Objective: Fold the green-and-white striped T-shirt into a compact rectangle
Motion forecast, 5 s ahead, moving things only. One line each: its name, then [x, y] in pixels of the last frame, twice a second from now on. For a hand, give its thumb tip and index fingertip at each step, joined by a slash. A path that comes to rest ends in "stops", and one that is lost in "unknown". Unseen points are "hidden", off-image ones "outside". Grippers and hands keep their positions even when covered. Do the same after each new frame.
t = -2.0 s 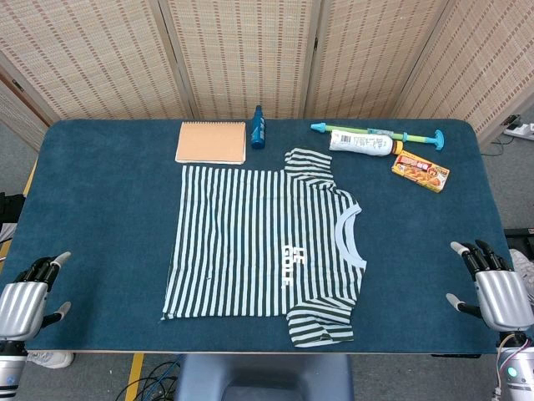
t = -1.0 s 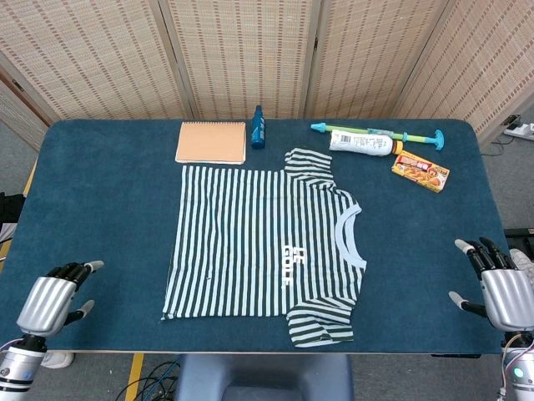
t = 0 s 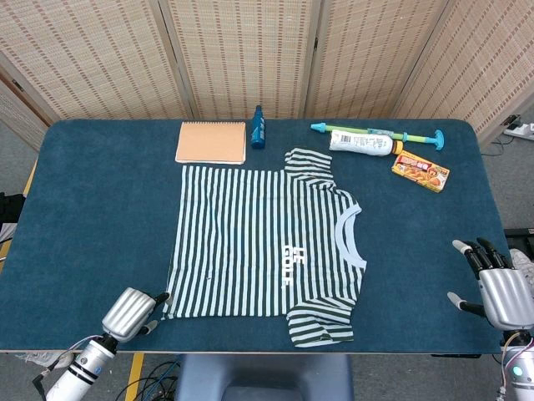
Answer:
left robot hand: [156, 322]/[169, 301] [165, 325]/[178, 303] [168, 320]/[181, 299] [171, 316]/[181, 302] [173, 312]/[180, 304] [173, 309]/[179, 303] [174, 307]/[179, 303] [173, 306]/[178, 301] [172, 304]/[177, 300] [169, 304]/[174, 300] [158, 311]/[163, 307]
right robot hand: [449, 294]/[454, 242] [450, 295]/[455, 243] [451, 296]/[456, 244] [451, 296]/[456, 244] [443, 298]/[445, 247] [423, 302]/[416, 253] [386, 310]/[374, 274] [358, 318]/[344, 294] [350, 317]/[337, 299] [344, 313]/[336, 303] [345, 321]/[337, 313]

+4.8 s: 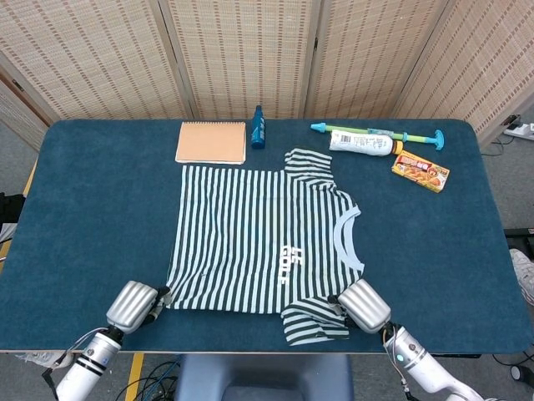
green-and-white striped T-shirt: [265, 246] [262, 263] [260, 284] [259, 298] [259, 285] [259, 272] [259, 267] [259, 262] stops
left robot hand: [164, 303]/[169, 299] [149, 322]/[154, 319] [137, 348]/[142, 344] [128, 362]/[133, 357] [134, 325]/[139, 321] [151, 280]/[156, 276] [163, 253]/[168, 249] [169, 238]/[174, 234] [169, 231]/[174, 226] [169, 228]/[174, 223] [165, 227]/[177, 204]
right robot hand: [341, 314]/[334, 307] [350, 331]/[343, 323] [359, 355]/[351, 347] [365, 369]/[357, 361] [358, 341]/[351, 333] [348, 297]/[340, 290] [340, 278]/[333, 271] [340, 267]/[334, 260] [339, 258]/[332, 251] [338, 256]/[331, 248] [339, 254]/[327, 228]

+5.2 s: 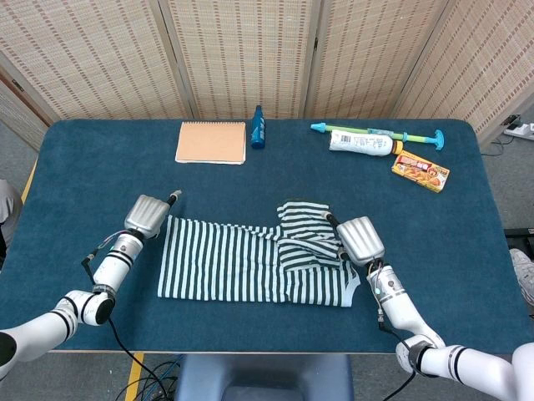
left robot hand: [162, 227]/[179, 192] [150, 230]/[165, 187] [139, 237]/[151, 191] [130, 244]/[139, 196] [122, 248]/[130, 200] [119, 249]/[126, 200] [119, 252]/[127, 203] [120, 254]/[129, 206] [120, 256]/[129, 208] stops
right robot hand: [340, 253]/[324, 215] [333, 246]/[320, 199] [343, 264]/[331, 238] [340, 268]/[330, 250] [335, 266]/[326, 250] [335, 260]/[326, 246] [335, 262]/[327, 249] [334, 265]/[327, 253] [333, 266]/[326, 256] [332, 260]/[326, 251] [332, 249]/[326, 240]

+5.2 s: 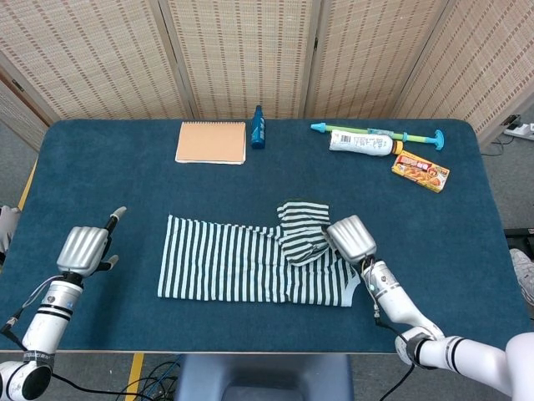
left robot hand: [117, 257]/[125, 209] [113, 259]/[120, 211] [107, 262]/[114, 213] [105, 264]/[112, 215] [102, 266]/[108, 217] [101, 268]/[106, 219] [101, 269]/[107, 220] [101, 268]/[107, 220] [102, 269]/[109, 220] [104, 271]/[111, 222] [105, 272]/[112, 223]
right robot hand: [332, 245]/[325, 236] [332, 217]/[326, 206] [327, 204]/[318, 179] [313, 204]/[305, 179] [301, 208]/[293, 189] [297, 208]/[290, 195] [299, 207]/[293, 199] [300, 208]/[295, 201] [301, 220]/[295, 212] [307, 240]/[300, 233] [312, 260]/[301, 246]

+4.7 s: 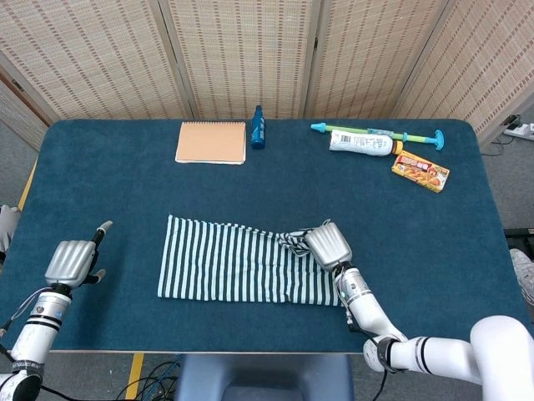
left robot hand: [104, 272]/[112, 222] [105, 272]/[113, 223] [106, 272]/[113, 222] [107, 272]/[114, 224] [106, 267]/[114, 218] [118, 251]/[135, 217] [132, 249]/[155, 222] [147, 250]/[167, 228] [157, 253]/[177, 233] [165, 255]/[185, 235] [170, 255]/[191, 236]
right robot hand: [310, 249]/[304, 241] [314, 267]/[300, 250] [330, 266]/[316, 238] [334, 269]/[324, 252] [335, 266]/[323, 241] [353, 243]/[342, 215] [385, 256]/[378, 221] [396, 257]/[391, 221] [399, 257]/[394, 220] [401, 257]/[398, 220] [404, 257]/[401, 221]

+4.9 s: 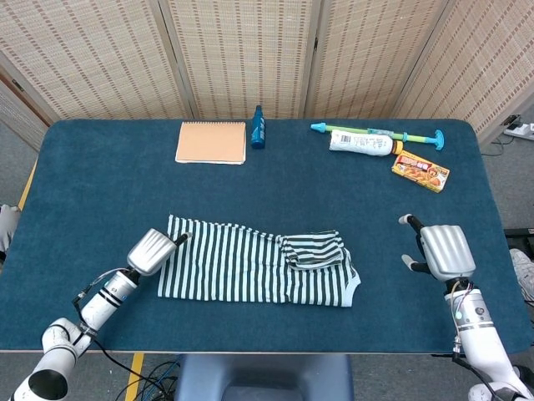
green-and-white striped T-shirt: [257, 264] [257, 264] [257, 264] [257, 264] [257, 264] [251, 264] [226, 263] [184, 261] [189, 260] [209, 258] [225, 258]
left robot hand: [170, 256]/[191, 236] [171, 255]/[190, 237] [175, 253]/[189, 241] [175, 253]/[185, 245] [175, 254]/[182, 248] [163, 252]/[170, 247] [128, 247]/[134, 242] [86, 245]/[93, 239] [121, 246]/[128, 240] [177, 244]/[184, 237] [228, 250]/[235, 244]
right robot hand: [404, 257]/[400, 221] [404, 257]/[401, 221] [404, 257]/[401, 221] [403, 258]/[400, 222] [402, 259]/[399, 222] [401, 258]/[398, 223] [398, 259]/[396, 223] [397, 259]/[395, 223] [405, 259]/[404, 221] [417, 260]/[418, 223] [425, 260]/[427, 223]

